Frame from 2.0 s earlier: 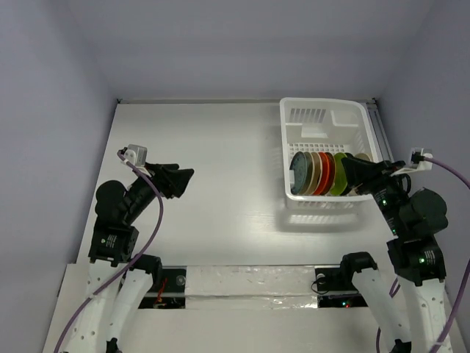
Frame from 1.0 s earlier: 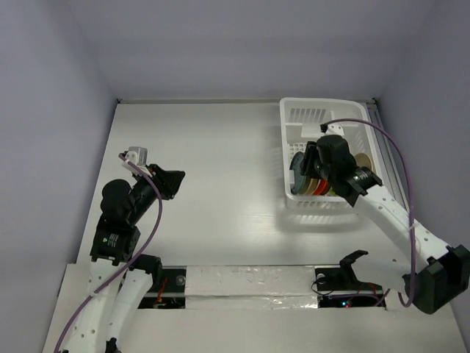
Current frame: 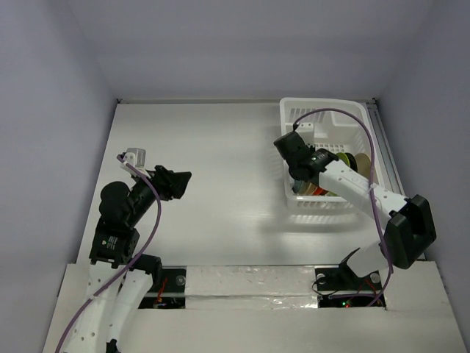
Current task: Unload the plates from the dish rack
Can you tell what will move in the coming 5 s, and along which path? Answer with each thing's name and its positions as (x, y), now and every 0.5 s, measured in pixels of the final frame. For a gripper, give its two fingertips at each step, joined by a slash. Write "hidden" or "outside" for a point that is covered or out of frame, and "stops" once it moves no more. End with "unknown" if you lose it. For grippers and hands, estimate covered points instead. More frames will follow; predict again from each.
blue patterned plate: (299, 174) (292, 153) (227, 150) (197, 175) (202, 181) stops
cream floral plate: (305, 174) (305, 174) (305, 174) (305, 174) (305, 174) (305, 174) (305, 174) (306, 172) (301, 161) (277, 142) (225, 157)
right gripper: (299, 171)/(303, 171) (294, 154)/(298, 155) (240, 150)/(242, 152) (212, 165)/(214, 170) (233, 158)/(237, 168) (288, 153)/(290, 165) (302, 169)/(311, 171) (304, 170)/(309, 170) (304, 162)/(308, 163) (290, 147)/(292, 150) (241, 156)/(243, 160)

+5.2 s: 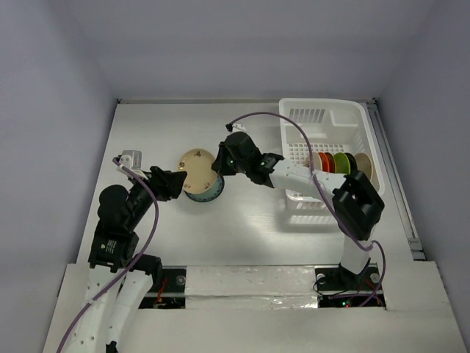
cream floral plate: (198, 171) (198, 178) (204, 183) stops
cream plate with dark patch: (312, 174) (312, 174) (312, 174) (312, 174) (312, 174) (312, 174) (312, 173) (311, 169) (313, 158) (241, 159) (211, 171)
right gripper: (212, 166)/(215, 170) (212, 175)/(215, 179) (211, 181)/(223, 185) (252, 175)/(261, 178) (305, 164)/(313, 169) (312, 168)/(320, 170) (311, 168)/(317, 170) (312, 167)/(315, 168) (314, 158)/(318, 159) (253, 155)/(256, 158) (223, 166)/(226, 170)

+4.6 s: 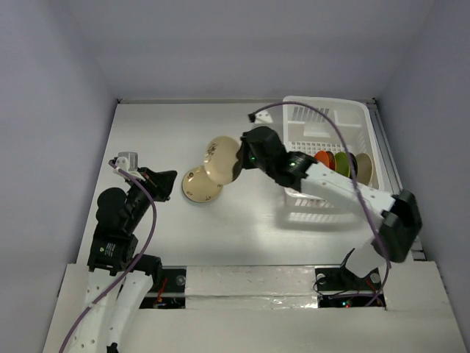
cream plate with dark patch: (223, 160) (208, 173) (200, 182) stops
orange plate: (319, 172) (319, 172) (319, 172) (319, 172) (319, 172) (319, 172) (319, 172) (321, 170) (300, 145) (233, 166) (203, 180)
right gripper: (237, 155)/(240, 159) (220, 169)/(223, 172) (209, 178)/(216, 182) (228, 175)/(240, 178) (291, 157)/(302, 163) (317, 161)/(326, 165) (320, 165)/(326, 167) (320, 167)/(324, 168) (314, 145)/(316, 149) (248, 161)/(251, 165) (214, 173)/(221, 177)

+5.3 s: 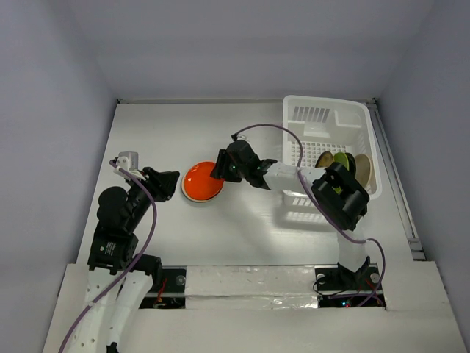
yellow plate with brown rim: (323, 172) (323, 172) (323, 172) (323, 172) (327, 172) (321, 161) (284, 157) (214, 171) (203, 180) stops
white plastic dish rack: (330, 151) (330, 151) (330, 151) (330, 151) (334, 150) (328, 151) (320, 153) stops
right gripper: (211, 175)/(222, 179) (242, 154)/(245, 165) (317, 165)/(328, 169) (324, 167)/(333, 171) (328, 168)/(333, 170) (325, 160)/(329, 162) (293, 156)/(297, 158) (229, 166)/(232, 169) (219, 169)/(228, 173) (276, 163)/(282, 172) (325, 172)/(333, 176)

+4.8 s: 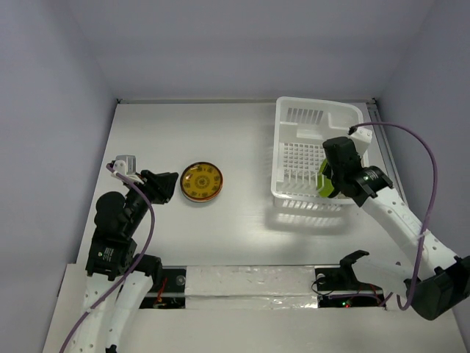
lime green plate: (328, 176) (329, 175) (330, 172) (312, 155) (238, 154) (204, 173) (202, 179) stops
black plate: (336, 176) (337, 176) (336, 178) (334, 182) (334, 182) (334, 182) (334, 182) (334, 182) (334, 182) (333, 179) (336, 165)
right gripper: (323, 173)/(333, 178) (328, 171)/(334, 174) (330, 168)/(334, 169) (319, 155)/(322, 158) (257, 153)/(259, 157) (220, 168)/(222, 171) (212, 175)/(222, 176) (279, 173)/(290, 176) (333, 167)/(343, 173) (333, 169)/(339, 172) (334, 161)/(338, 163)

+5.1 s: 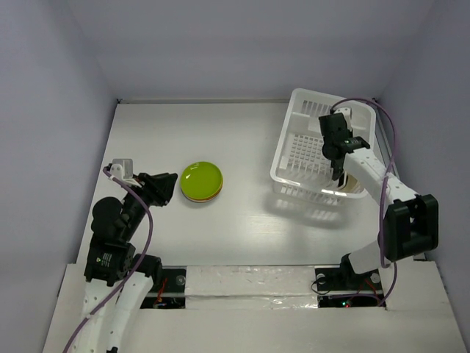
black plate: (337, 162) (331, 149) (222, 161) (192, 180) (200, 178) stops
beige plate: (350, 174) (344, 175) (344, 175) (344, 175) (344, 175) (344, 175) (344, 175) (343, 172) (341, 168) stops
white plastic dish rack: (325, 146) (319, 146) (319, 146) (319, 146) (319, 146) (319, 146) (319, 146) (317, 144) (314, 139) stops
right gripper: (335, 159)/(339, 160) (332, 151)/(336, 152) (234, 160)/(237, 163) (206, 178)/(209, 181) (208, 176)/(218, 182) (256, 155)/(258, 165) (355, 152)/(363, 162) (354, 149)/(364, 156) (349, 137)/(360, 141) (353, 135)/(363, 140) (349, 151)/(358, 157)

